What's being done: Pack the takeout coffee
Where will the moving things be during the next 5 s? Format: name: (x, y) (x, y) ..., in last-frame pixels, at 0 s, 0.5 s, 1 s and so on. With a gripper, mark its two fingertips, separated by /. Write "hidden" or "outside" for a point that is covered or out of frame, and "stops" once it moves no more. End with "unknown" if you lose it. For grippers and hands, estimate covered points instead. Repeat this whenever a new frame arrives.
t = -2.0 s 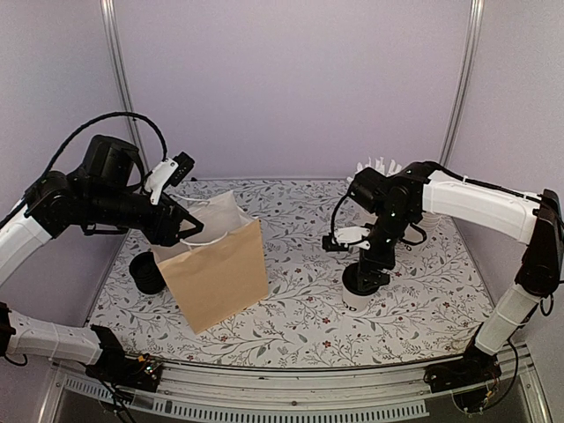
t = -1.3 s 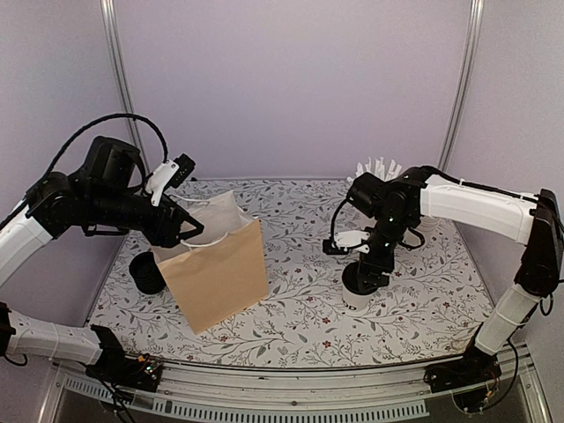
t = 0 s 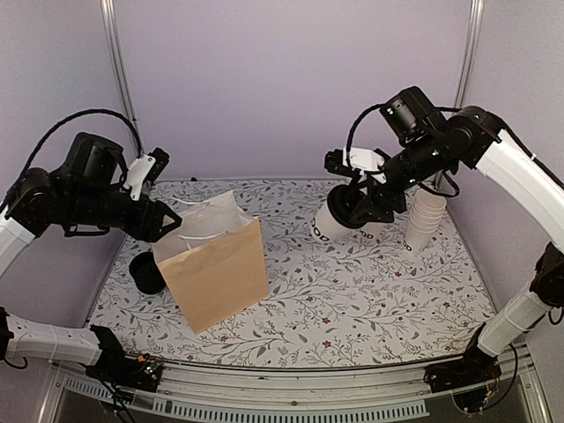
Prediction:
brown paper bag: (211, 263) (211, 263) (226, 265) (257, 275) (271, 283) (287, 296) (287, 297) (287, 298) (287, 301) (288, 302) (289, 306)
white coffee cup with black lid: (337, 214) (324, 185) (307, 177) (280, 209) (295, 260) (308, 281) (307, 282) (306, 279) (308, 282) (304, 284) (302, 288)
brown cardboard cup carrier: hidden hidden hidden hidden (269, 293) (280, 295) (280, 295) (280, 295) (281, 296) (282, 298) (283, 300)
robot's left gripper: (160, 212)/(180, 222) (172, 216)/(184, 222) (203, 221)/(204, 221) (237, 234)/(237, 234) (263, 244)/(265, 247) (257, 216)/(270, 234) (215, 227)/(236, 235) (246, 250)/(264, 257) (261, 250)/(276, 255) (270, 256)/(283, 261) (272, 258)/(284, 264)
robot's right gripper: (350, 220)/(351, 190) (343, 192)/(343, 160) (336, 169)/(335, 132) (307, 225)/(297, 178) (320, 279)/(304, 236) (333, 305)/(314, 269) (327, 296)/(309, 263) (324, 292)/(307, 260) (327, 299)/(309, 268) (320, 302)/(302, 272) (317, 302)/(300, 273)

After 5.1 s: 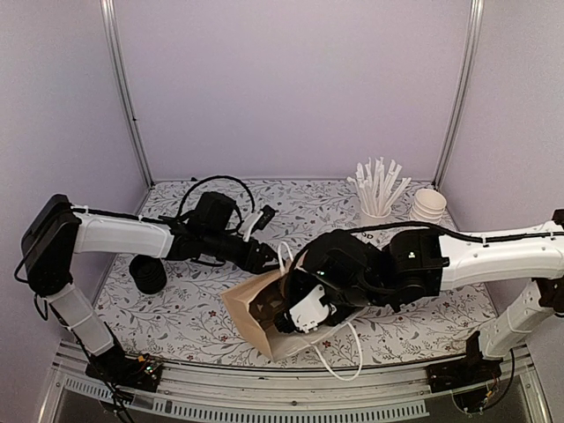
brown paper bag: (289, 307) (287, 299) (286, 291) (284, 283) (279, 278) (283, 283) (285, 285) (285, 285) (285, 286) (288, 290) (291, 293)
brown cardboard cup carrier: (284, 300) (281, 299) (278, 298) (275, 297) (271, 297) hidden hidden hidden hidden hidden hidden
robot's left gripper: (273, 259)/(284, 265) (274, 262)/(285, 269) (274, 261)/(284, 268) (254, 251)/(265, 255) (231, 239)/(242, 243) (223, 241)/(235, 245) (223, 243)/(234, 248) (218, 243)/(230, 249) (214, 240)/(225, 246) (214, 239)/(225, 246) (210, 232)/(221, 238)
robot's right gripper: (316, 302)/(299, 273) (313, 300)/(297, 271) (311, 296)/(296, 268) (303, 285)/(290, 256) (302, 285)/(289, 256) (311, 294)/(296, 267) (313, 300)/(299, 274) (312, 300)/(299, 273) (309, 299)/(296, 273) (306, 301)/(290, 265) (303, 292)/(287, 249)

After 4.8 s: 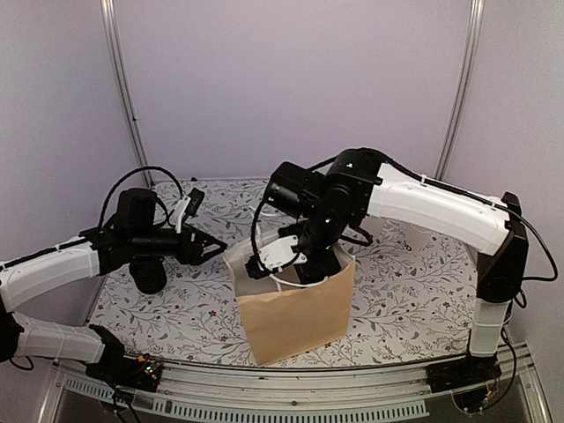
brown paper bag: (291, 293) (293, 293) (293, 293) (291, 290) (288, 283) (291, 278) (296, 279) (300, 289) (292, 261) (279, 241) (272, 235)
white coffee cup with black lid: hidden (312, 298) (312, 298) (310, 295) (307, 291) (304, 277) (306, 271) (311, 278) (305, 260) hidden hidden
robot's left gripper: (214, 240)/(225, 247) (202, 201)/(209, 211) (243, 226)/(256, 240) (247, 232)/(257, 244) (257, 242)/(257, 242) (253, 222)/(253, 222) (270, 259)/(270, 259) (275, 269)/(275, 269) (261, 229)/(263, 232) (243, 200)/(256, 217) (209, 193)/(229, 212)
robot's right gripper: (306, 299)/(289, 258) (304, 280)/(288, 231) (321, 251)/(305, 194) (385, 189)/(388, 141) (405, 245)/(419, 215) (400, 251)/(415, 225) (398, 253)/(411, 227) (397, 254)/(410, 228) (396, 221)/(410, 200) (386, 199)/(400, 185) (384, 191)/(391, 186)

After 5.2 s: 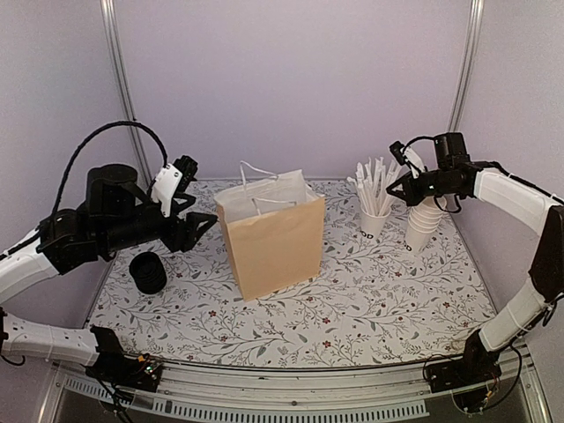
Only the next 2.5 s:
white wrapped straw: (385, 196) (389, 171) (384, 146) (330, 169) (271, 225) (271, 225)
robot's left gripper: (194, 200)/(215, 218) (170, 216)/(194, 229) (163, 208)/(188, 218) stops
robot's right gripper: (388, 190)/(389, 190) (414, 135)/(414, 135) (423, 111)/(423, 111) (375, 114)/(375, 114) (300, 150)/(303, 136) (391, 155)/(409, 139)

